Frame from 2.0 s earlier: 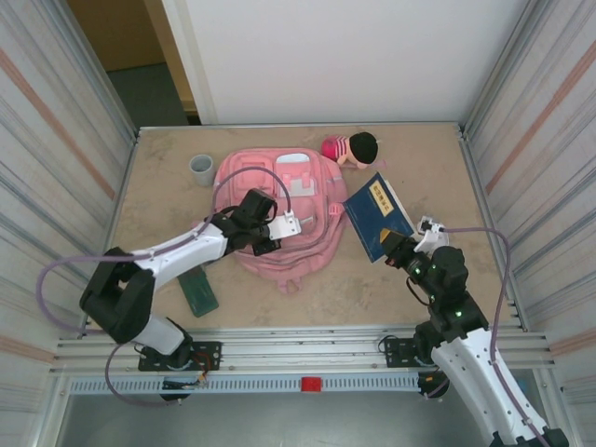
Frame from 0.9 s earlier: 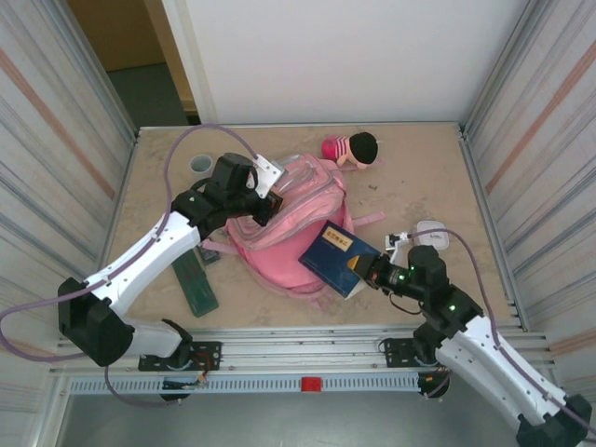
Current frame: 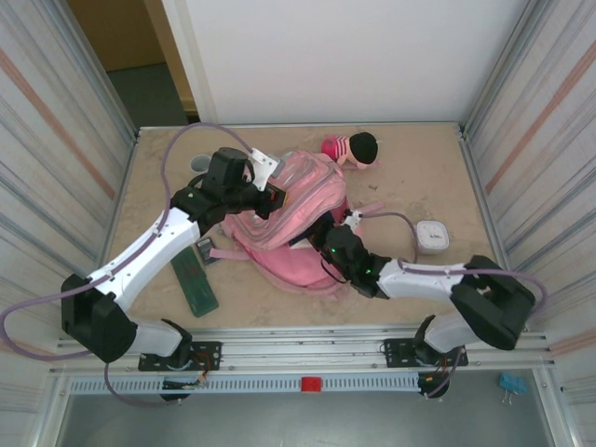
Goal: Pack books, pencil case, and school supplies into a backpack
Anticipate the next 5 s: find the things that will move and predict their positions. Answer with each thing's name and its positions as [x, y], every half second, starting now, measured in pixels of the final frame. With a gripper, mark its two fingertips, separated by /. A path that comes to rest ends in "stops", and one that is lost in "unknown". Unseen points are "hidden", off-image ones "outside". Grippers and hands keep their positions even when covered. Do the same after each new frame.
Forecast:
pink backpack: [288, 222] [287, 220] [284, 217] [283, 217] [283, 217] [283, 217] [284, 218] [284, 218] [284, 218] [285, 217] [284, 207]
robot's right gripper: [310, 218]/[311, 219] [299, 217]/[309, 229] [299, 216]/[315, 228] [304, 223]/[321, 231] [306, 225]/[322, 232] [306, 231]/[315, 236] [308, 231]/[316, 237] [327, 218]/[339, 226] [312, 237]/[325, 248] [302, 243]/[315, 254] [304, 233]/[311, 240]

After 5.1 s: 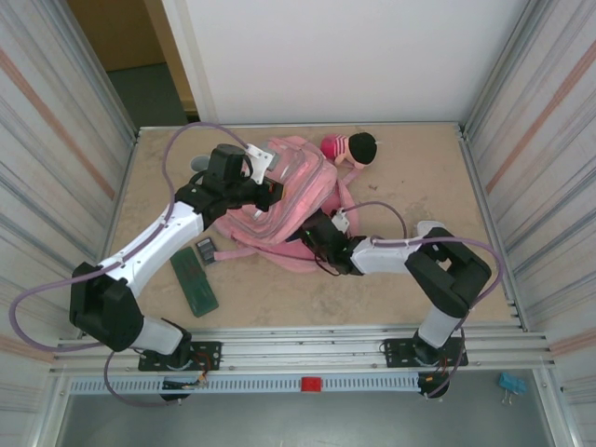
pink backpack: [284, 206] [285, 210] [283, 211] [286, 212] [287, 212] [289, 209] [290, 198] [290, 197] [286, 191] [282, 193] [286, 197]
robot's left gripper: [283, 186]/[284, 186] [289, 194]/[290, 194] [317, 239]/[318, 239] [288, 200]/[311, 214] [246, 226]/[270, 228] [233, 224]/[256, 222] [235, 234]/[254, 234] [244, 238]/[257, 238] [259, 226]/[260, 226] [296, 235]/[296, 236] [283, 225]/[295, 246]
robot's right gripper: [306, 226]/[313, 233] [331, 224]/[345, 233] [359, 242]/[379, 241] [328, 262]/[350, 238] [316, 277]/[316, 244] [317, 251]/[317, 248] [327, 221]/[328, 218] [326, 218]/[326, 216] [328, 214]/[329, 211] [321, 217]/[322, 215] [329, 222]/[330, 220]

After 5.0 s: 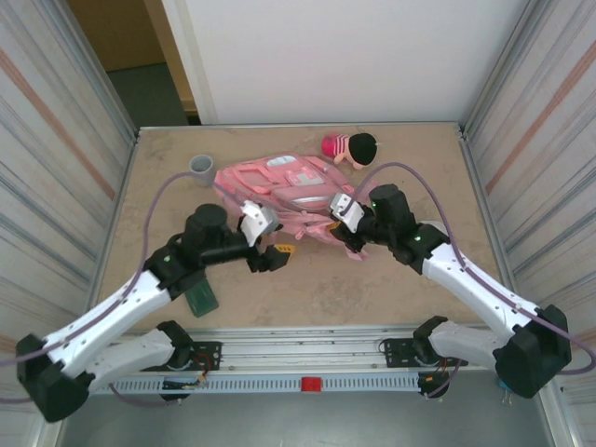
pink backpack: [286, 197] [289, 210] [296, 214] [303, 216] [308, 216] [308, 216] [307, 216] [304, 217] [298, 221] [293, 226] [288, 230]
robot's left gripper: [282, 225]/[295, 246] [273, 216]/[288, 252] [296, 232]/[299, 248] [303, 241]/[303, 241] [305, 242]/[305, 243] [305, 242]/[305, 243] [305, 241]/[305, 242] [292, 238]/[293, 240] [248, 237]/[268, 242] [236, 249]/[256, 243] [222, 219]/[241, 210]
robot's right gripper: [329, 222]/[331, 220] [330, 240]/[331, 238] [334, 247]/[335, 245] [337, 234]/[351, 223] [316, 255]/[332, 251] [319, 246]/[332, 245] [327, 245]/[329, 245] [357, 238]/[358, 238] [343, 264]/[343, 264] [311, 285]/[312, 285] [273, 281]/[274, 280]

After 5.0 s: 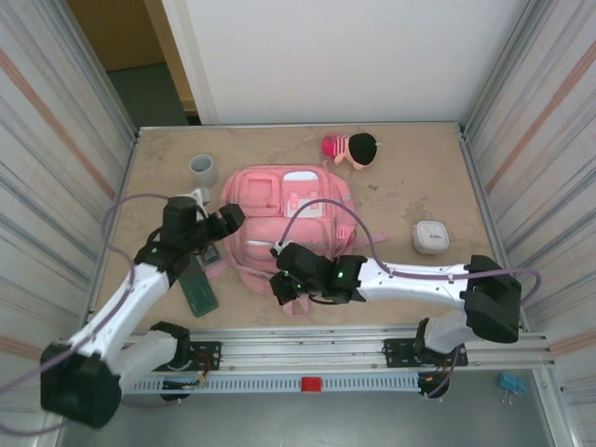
robot's left gripper: [222, 220]/[241, 210] [233, 274]/[247, 262] [242, 268]/[242, 268] [234, 260]/[234, 260] [218, 247]/[237, 246] [256, 264]/[261, 287] [268, 274]/[266, 292] [268, 279]/[268, 280] [268, 278]/[268, 279] [268, 277]/[268, 279] [272, 273]/[271, 274]
robot's right gripper: [273, 281]/[274, 280] [266, 283]/[266, 283] [267, 282]/[268, 282] [309, 268]/[310, 268] [307, 279]/[314, 277] [300, 275]/[309, 274] [299, 273]/[308, 274] [294, 273]/[303, 276] [286, 270]/[293, 274] [281, 271]/[285, 274] [299, 264]/[300, 265]

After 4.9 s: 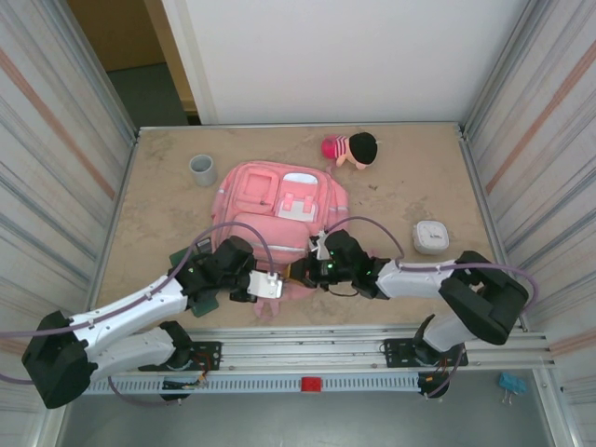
pink backpack: [279, 230] [286, 230] [289, 231] [289, 230] [289, 228] [289, 227] [292, 239] [291, 240] [291, 240] [297, 240] [296, 243]
robot's left gripper: [267, 277]/[267, 278] [272, 259]/[272, 272] [287, 239]/[295, 266] [298, 255]/[299, 256] [285, 248]/[285, 249] [287, 245]/[287, 246] [290, 215]/[300, 238] [235, 218]/[257, 224] [230, 247]/[242, 244] [248, 233]/[251, 233] [283, 241]/[285, 241]
robot's right gripper: [286, 272]/[287, 272] [322, 253]/[323, 253] [317, 253]/[317, 253] [324, 246]/[325, 246] [354, 230]/[355, 230] [367, 221]/[368, 222] [370, 207]/[385, 215] [346, 240]/[364, 246] [333, 256]/[341, 259] [350, 246]/[352, 246] [383, 253]/[385, 254]

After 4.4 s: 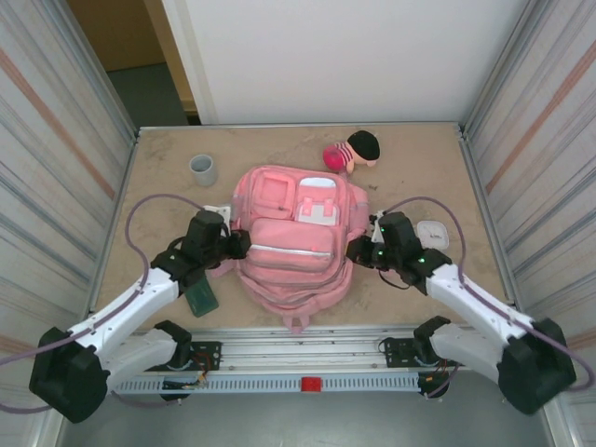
robot's left gripper: [246, 234]/[248, 234] [283, 240]/[285, 240] [254, 245]/[256, 245] [234, 228]/[255, 231] [295, 252]/[301, 281] [302, 255]/[302, 288] [300, 262]/[301, 263] [291, 252]/[292, 254] [290, 245]/[291, 246] [289, 242]/[289, 243] [288, 238]/[288, 239]
robot's right gripper: [347, 247]/[349, 247] [384, 253]/[385, 254] [354, 257]/[356, 258] [345, 239]/[359, 244] [350, 238]/[363, 242] [349, 238]/[363, 242] [343, 241]/[356, 244] [330, 241]/[344, 239] [330, 246]/[336, 243] stops

